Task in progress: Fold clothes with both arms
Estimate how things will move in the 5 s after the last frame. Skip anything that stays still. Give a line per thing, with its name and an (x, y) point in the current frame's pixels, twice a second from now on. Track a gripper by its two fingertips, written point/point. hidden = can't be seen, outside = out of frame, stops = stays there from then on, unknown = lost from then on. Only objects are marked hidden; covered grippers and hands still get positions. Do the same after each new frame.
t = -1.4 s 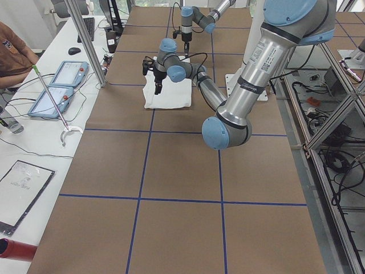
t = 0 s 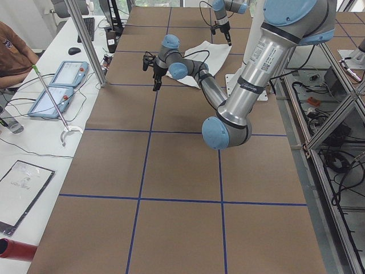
white cloth: (200, 64) (201, 64) (202, 64) (202, 64) (202, 64) (202, 64) (202, 65) (200, 66) (195, 69) (182, 77) (175, 79)
robot's left gripper: (154, 91)/(155, 79) (158, 89)/(158, 78) (176, 87)/(175, 76) (205, 85)/(201, 75) (206, 86)/(202, 77) (205, 87)/(201, 79) (203, 86)/(200, 79) (200, 83)/(200, 82) (183, 84)/(183, 83) (158, 90)/(158, 90) (137, 89)/(137, 89)
robot's right gripper: (230, 46)/(230, 46) (237, 50)/(236, 48) (214, 47)/(214, 44) (197, 37)/(198, 36) (195, 37)/(197, 35) (195, 37)/(196, 35) (195, 37)/(196, 35) (195, 37)/(196, 35) (194, 36)/(195, 35) stops

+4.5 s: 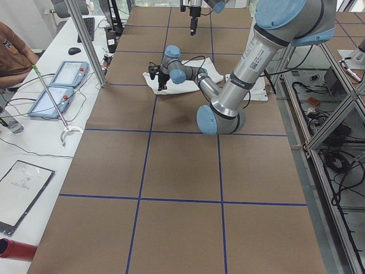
white cloth: (182, 77) (176, 79) (169, 82) stops
robot's left gripper: (160, 90)/(160, 90) (138, 89)/(138, 89) (131, 92)/(131, 86) (129, 96)/(129, 84) (141, 96)/(142, 84) (151, 90)/(151, 78) (152, 89)/(153, 77) (152, 90)/(153, 77) (152, 89)/(153, 77) (153, 89)/(154, 76) (155, 88)/(156, 76)
robot's right gripper: (192, 37)/(194, 35) (191, 37)/(193, 35) (190, 37)/(192, 35) (188, 45)/(189, 41) (179, 57)/(180, 50) (172, 70)/(173, 62) (177, 75)/(176, 66) (179, 75)/(178, 65) (179, 74)/(178, 65) (179, 72)/(178, 63) (179, 64)/(178, 55)

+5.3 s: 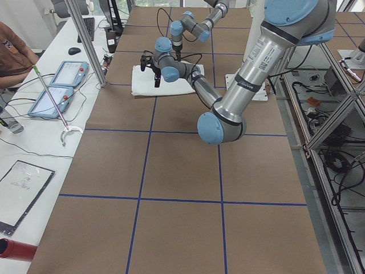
robot's left gripper: (156, 87)/(157, 75) (157, 86)/(158, 73) (156, 83)/(157, 70) (156, 79)/(157, 66) (156, 77)/(157, 65) (155, 78)/(157, 65) (157, 80)/(158, 68) (177, 86)/(176, 75) (203, 92)/(198, 82) (212, 92)/(208, 83) (207, 92)/(203, 83)
robot's right gripper: (180, 62)/(178, 53) (178, 60)/(176, 51) (181, 64)/(178, 56) (188, 63)/(185, 55) (197, 59)/(195, 51) (198, 61)/(195, 53) (197, 62)/(194, 55) (196, 62)/(193, 56) (196, 58)/(194, 53) (194, 56)/(192, 51) (194, 56)/(192, 50)

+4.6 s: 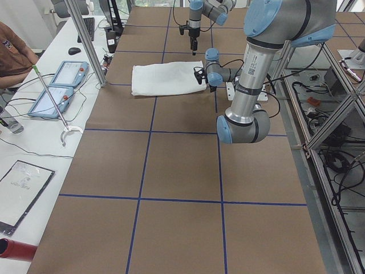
robot's left gripper: (212, 92)/(207, 83) (206, 92)/(202, 83) (204, 91)/(200, 84) (203, 90)/(201, 84) (204, 90)/(201, 84) (204, 89)/(201, 84) (204, 87)/(202, 84) (201, 86)/(201, 86) (199, 88)/(199, 88) stops
robot's right gripper: (194, 56)/(192, 51) (194, 55)/(192, 50) (193, 54)/(191, 49) (192, 53)/(190, 48) (191, 53)/(190, 48) (191, 53)/(190, 48) (191, 53)/(190, 48) (191, 53)/(190, 48) (196, 59)/(197, 53) (200, 65)/(204, 59) (199, 71)/(205, 65)

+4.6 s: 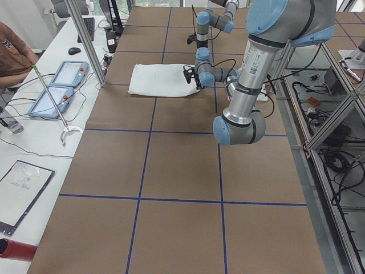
robot's right gripper: (199, 66)/(204, 60) (199, 72)/(205, 66) (201, 74)/(207, 68) (202, 75)/(208, 69) (203, 76)/(208, 69) (201, 75)/(207, 69) (200, 75)/(206, 69) (200, 75)/(205, 70) (201, 75)/(205, 71) (202, 74)/(203, 73) (200, 72)/(201, 71)

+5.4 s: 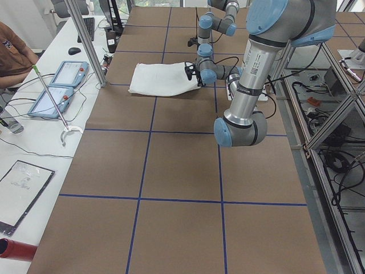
white cloth: (165, 79) (179, 82) (189, 85) (191, 87) (189, 88) (186, 89) (183, 89) (181, 90) (178, 90) stops
robot's left gripper: (199, 86)/(199, 85) (212, 80)/(211, 79) (229, 72)/(229, 72) (220, 72)/(220, 72) (198, 76)/(197, 76) (184, 81)/(184, 81) (178, 86)/(177, 85) (176, 87)/(175, 86) (172, 93)/(167, 83) (165, 95)/(160, 84) (160, 99)/(156, 88)
robot's right gripper: (201, 69)/(201, 68) (207, 63)/(208, 63) (220, 58)/(221, 58) (213, 61)/(213, 60) (192, 60)/(192, 60) (176, 64)/(177, 63) (170, 70)/(170, 69) (168, 71)/(169, 70) (167, 72)/(171, 67) (170, 74)/(172, 68) (173, 79)/(170, 72)

